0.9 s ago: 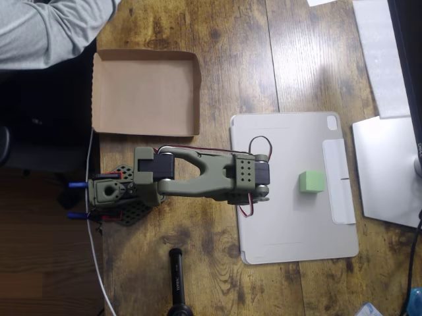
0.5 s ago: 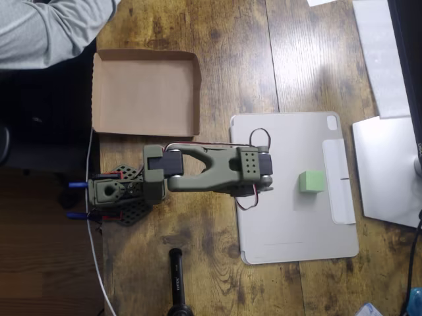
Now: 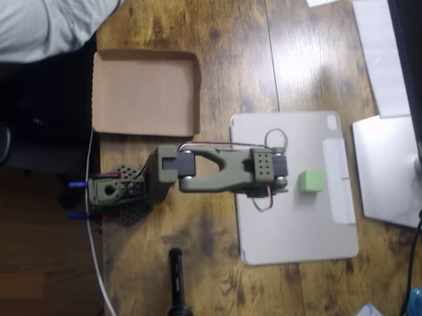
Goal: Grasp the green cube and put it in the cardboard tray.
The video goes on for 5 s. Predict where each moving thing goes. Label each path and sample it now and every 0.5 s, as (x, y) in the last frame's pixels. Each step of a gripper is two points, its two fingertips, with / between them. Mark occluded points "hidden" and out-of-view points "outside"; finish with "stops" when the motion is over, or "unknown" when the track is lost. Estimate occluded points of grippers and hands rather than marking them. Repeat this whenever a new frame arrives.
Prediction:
green cube: (311, 182) (311, 182) (311, 182) (311, 182) (311, 182) hidden hidden (290, 163) hidden hidden (173, 98)
gripper: (208, 189)/(208, 189) (256, 178)/(256, 178) (291, 172)/(293, 172) (289, 180)/(302, 180) (285, 182)/(310, 181) (291, 190)/(317, 189) (295, 190)/(301, 190) (272, 164)/(277, 164) (262, 144)/(270, 143) (227, 122)/(239, 119) (171, 114)/(180, 109)

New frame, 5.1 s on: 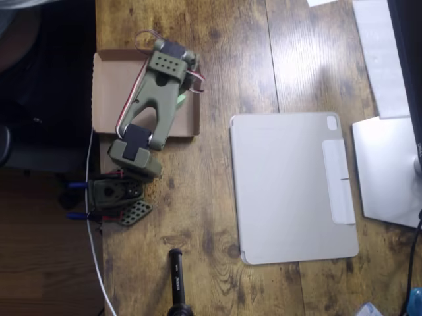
green cube: (173, 98) (176, 104) (178, 110) stops
gripper: (164, 117)/(173, 112) (169, 120)/(186, 110) (209, 155)/(220, 154) (202, 179)/(202, 179) (189, 181)/(189, 181) stops

